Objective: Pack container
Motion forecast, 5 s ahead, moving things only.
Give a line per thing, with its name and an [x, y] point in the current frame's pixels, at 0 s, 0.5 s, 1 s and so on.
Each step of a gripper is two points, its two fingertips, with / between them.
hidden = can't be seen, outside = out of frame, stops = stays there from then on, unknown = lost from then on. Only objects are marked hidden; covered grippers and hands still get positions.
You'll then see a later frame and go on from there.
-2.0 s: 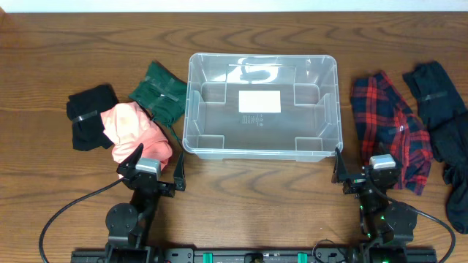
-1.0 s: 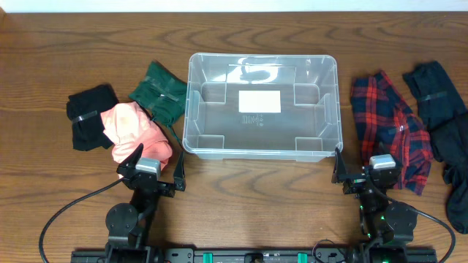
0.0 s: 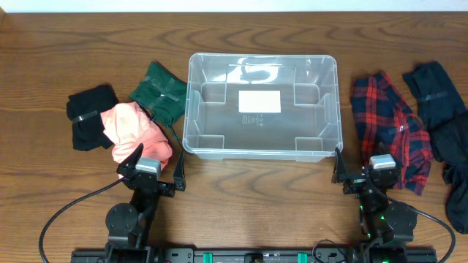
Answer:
red and navy plaid garment: [390, 131] [390, 131] [389, 132] [387, 134] [386, 125] [386, 110] [326, 69] [269, 108] [259, 117] stops
robot's left gripper: [143, 145]/[181, 152] [144, 151]/[181, 157] [141, 148]/[179, 151] [146, 157]/[183, 157] [146, 156]/[183, 157] [146, 156]/[183, 157] [130, 160]/[168, 155] [118, 163]/[156, 153] stops
robot's right gripper: [336, 149]/[376, 144] [341, 146]/[382, 142] [363, 119]/[406, 122] [363, 114]/[402, 118] [360, 130]/[389, 131] [385, 116]/[386, 116] [336, 72]/[338, 71] [266, 107]/[267, 107] [251, 112]/[281, 89] [380, 93]/[423, 94] [432, 146]/outside

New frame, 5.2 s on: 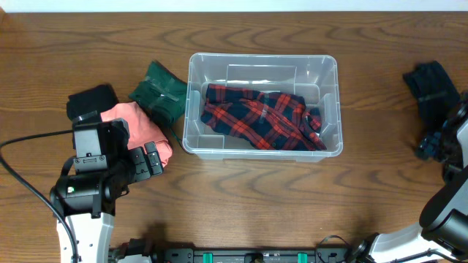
large loose black garment: [455, 168] [455, 168] [455, 169] [383, 130] [311, 90] [277, 86] [273, 101] [272, 107] stops
folded navy garment: [434, 93] [434, 93] [434, 93] [423, 85] [412, 76] [408, 73] stops
robot's right gripper: [427, 159]/[467, 177] [437, 155]/outside [453, 165]/[455, 166] [402, 92]/[403, 92] [290, 92]/[291, 91] [257, 130]/[271, 111] [279, 68]/[284, 64] [283, 96]/[283, 96] [285, 90]/[296, 85] [364, 54]/[402, 54] [378, 71]/[413, 75]

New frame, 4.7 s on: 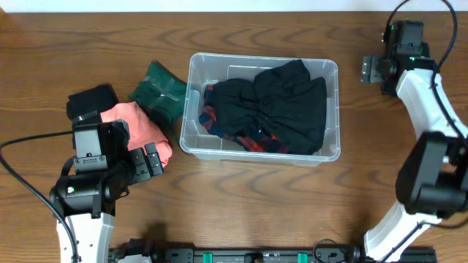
folded navy garment: [408, 73] [408, 73] [406, 86] [343, 28] [213, 73] [216, 84] [217, 86] [220, 88] [225, 90] stops
pink garment: [136, 137] [136, 137] [136, 137] [136, 137] [136, 137] [136, 137] [136, 137] [136, 137] [136, 137] [137, 128] [139, 116]
robot's left gripper: [119, 165]/[156, 154] [119, 165]/[156, 154] [118, 163]/[156, 153] [118, 163]/[156, 153] [118, 164]/[156, 154] [119, 164]/[156, 154] [119, 164]/[156, 154] [119, 164]/[156, 154] [115, 157]/[153, 146] [110, 152]/[139, 135] [142, 144]/[144, 143]
robot's right gripper: [369, 68]/[407, 70] [379, 73]/[413, 78] [400, 88]/[400, 88] [341, 41]/[342, 41] [231, 83]/[231, 83] [218, 97]/[239, 66] [214, 88]/[221, 79] [211, 103]/[224, 87] [278, 82]/[310, 63] [352, 93]/[391, 92] [352, 96]/[387, 96]

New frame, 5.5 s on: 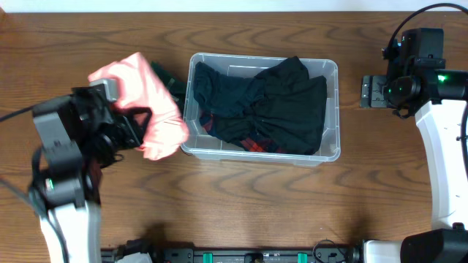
pink garment: [141, 104] [245, 102] [296, 109] [302, 116] [301, 117] [300, 119] [300, 117] stops
folded green garment: [160, 94] [160, 94] [160, 94] [160, 94] [160, 94] [160, 94] [160, 94] [163, 94] [164, 92] [211, 87] [249, 104]
robot's left gripper: [146, 110]/[149, 110] [255, 109]/[257, 110] [307, 111]/[309, 112] [257, 101]/[286, 104] [161, 90]/[197, 84] [145, 100]/[182, 92] [128, 96]/[160, 83] [149, 108]/[172, 93] [164, 100]/[165, 99] [193, 86]/[194, 86] [244, 107]/[246, 108]
robot's right gripper: [363, 93]/[400, 94] [368, 99]/[406, 102] [380, 100]/[418, 106] [345, 91]/[375, 87] [289, 108]/[308, 99] [286, 114]/[308, 104] [333, 85]/[377, 74] [334, 92]/[377, 82] [336, 94]/[378, 84] [334, 98]/[373, 89] [331, 100]/[368, 92]

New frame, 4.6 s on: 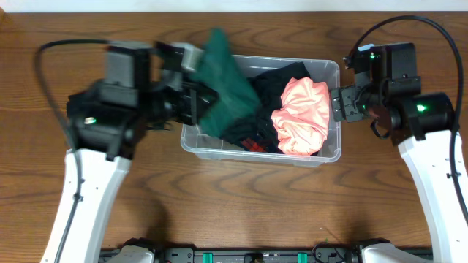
folded green garment: [223, 85] [250, 104] [256, 107] [255, 107] stops
folded black garment: [98, 118] [98, 118] [98, 118] [98, 118] [98, 118] [98, 118] [98, 118] [98, 118] [105, 94] [186, 83] [211, 110]
robot's left gripper: [214, 94]/[216, 95] [247, 108]/[248, 108] [216, 110]/[244, 116] [124, 88]/[162, 79] [91, 115]/[125, 94] [81, 119]/[115, 96] [37, 134]/[64, 106] [82, 135]/[98, 117] [96, 100]/[97, 99] [184, 100]/[186, 100] [199, 109]/[201, 110]
robot's right gripper: [332, 99]/[370, 90] [331, 100]/[368, 92] [339, 111]/[360, 106] [308, 93]/[308, 93] [247, 110]/[247, 110] [261, 99]/[271, 94] [322, 112]/[350, 100] [330, 116]/[357, 107] [335, 115]/[362, 106] [337, 116]/[362, 108] [338, 119]/[362, 112]

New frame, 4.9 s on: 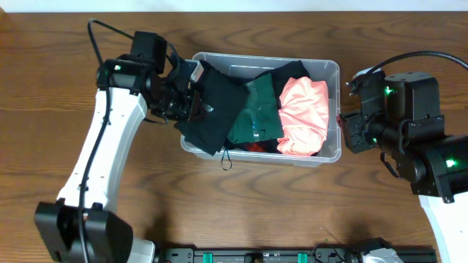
robot's left gripper: [199, 111]/[201, 111] [189, 116]/[214, 115] [169, 96]/[204, 96] [195, 85]/[218, 89] [208, 100]/[230, 104] [197, 93]/[228, 98] [213, 115]/[241, 119] [204, 111]/[239, 117] [114, 87]/[157, 80] [95, 104]/[141, 96] [96, 181]/[141, 172]
robot's right gripper: [338, 119]/[362, 112] [338, 120]/[362, 113] [338, 120]/[362, 113] [337, 120]/[360, 113] [337, 120]/[360, 113] [338, 121]/[360, 114] [337, 120]/[360, 113] [337, 120]/[361, 112] [313, 88]/[354, 75] [334, 87]/[378, 81] [358, 159]/[405, 157]

